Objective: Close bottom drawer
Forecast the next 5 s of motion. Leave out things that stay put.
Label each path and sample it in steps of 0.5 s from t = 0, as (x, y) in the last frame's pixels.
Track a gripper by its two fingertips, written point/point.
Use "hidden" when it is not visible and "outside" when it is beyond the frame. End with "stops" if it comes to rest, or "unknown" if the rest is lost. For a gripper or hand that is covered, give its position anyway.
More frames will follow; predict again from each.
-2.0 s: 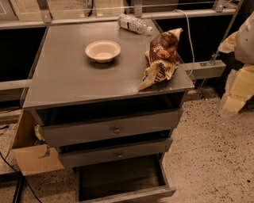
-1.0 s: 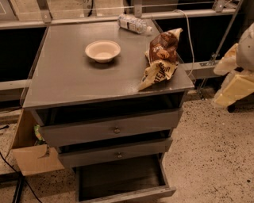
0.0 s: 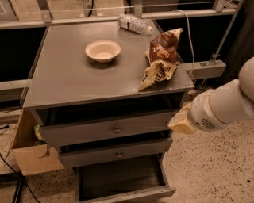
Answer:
robot gripper with yellow fingers: (170, 123)/(169, 126) (167, 133)/(165, 136) (163, 143)/(162, 146) (164, 162)/(162, 166) (167, 188)/(165, 191) (167, 201)/(166, 201) stops

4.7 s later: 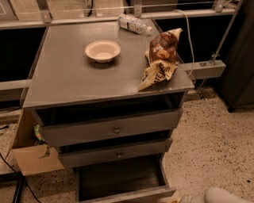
robot gripper with yellow fingers: (167, 201)/(166, 201) (167, 201)/(166, 201) (164, 201)/(163, 201) (160, 201)/(159, 201) (155, 201)/(154, 201) (153, 201)/(152, 201) (151, 201)/(150, 201) (149, 201)/(149, 201) (148, 200)/(147, 201) (147, 199)/(146, 201) (146, 196)/(145, 198)

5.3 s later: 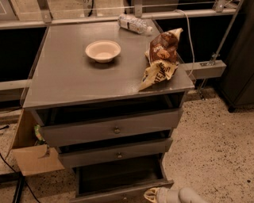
gray wooden drawer: (121, 178) (121, 176) (120, 175) (120, 174) (119, 172) (119, 171) (119, 169) (118, 166) (118, 165) (117, 164) (117, 162)
robot gripper with yellow fingers: (145, 193)/(144, 196) (143, 190)/(143, 193) (142, 188)/(141, 190) (141, 186)/(140, 189) (140, 184)/(139, 187) (138, 182)/(138, 185) (136, 178)/(136, 181) (134, 174)/(134, 177) (133, 171)/(132, 174) (131, 170)/(131, 172) (130, 168)/(130, 170)

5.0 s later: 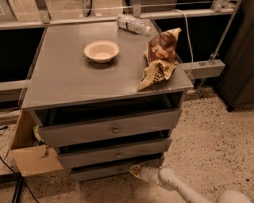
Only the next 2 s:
robot gripper with yellow fingers: (130, 168)/(130, 170) (129, 167)/(129, 170) (132, 169)/(131, 172) (136, 173)/(135, 177) (140, 177)/(139, 181)

